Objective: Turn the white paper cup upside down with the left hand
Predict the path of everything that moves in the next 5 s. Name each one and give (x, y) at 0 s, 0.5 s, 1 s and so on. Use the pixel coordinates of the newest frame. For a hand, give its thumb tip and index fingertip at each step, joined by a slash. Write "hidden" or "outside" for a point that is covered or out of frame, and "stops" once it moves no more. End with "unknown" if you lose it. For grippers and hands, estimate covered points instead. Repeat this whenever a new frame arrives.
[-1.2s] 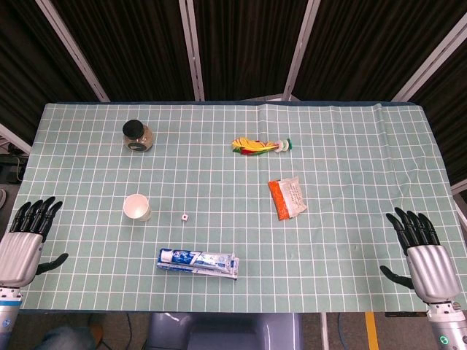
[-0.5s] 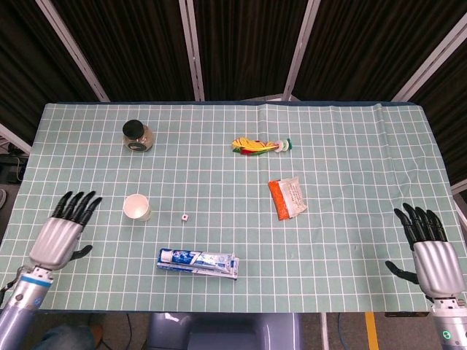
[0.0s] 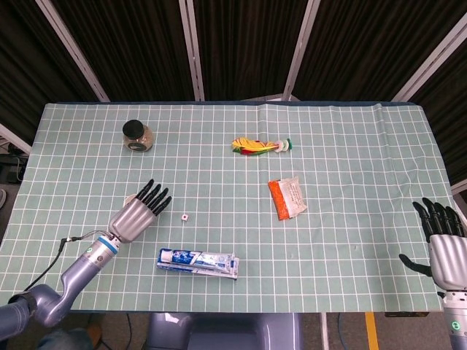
white paper cup: (137, 208) (137, 207) (137, 207) (146, 208) (148, 207) (147, 199) (145, 203) (143, 205) (144, 205) (155, 201) (175, 201)
left robot hand: (153, 220)/(171, 198) (144, 220)/(164, 206) (140, 217)/(151, 200) (145, 217)/(146, 198) (145, 216)/(147, 192) (139, 216)/(149, 175) (149, 215)/(163, 184) (150, 216)/(163, 195) (149, 216)/(158, 198) (158, 211)/(159, 189) (179, 208)/(174, 186)

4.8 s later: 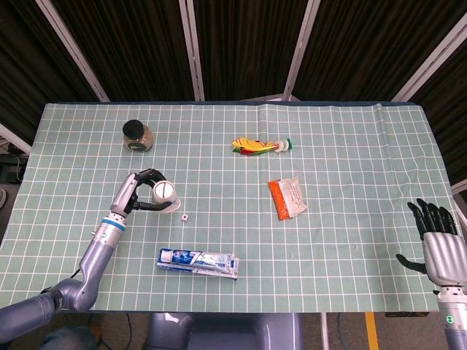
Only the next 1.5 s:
white paper cup: (166, 196) (188, 209) (188, 212) (188, 214)
left robot hand: (171, 203)/(165, 181) (193, 215)/(188, 193) (193, 218)/(190, 196) (186, 218)/(178, 168)

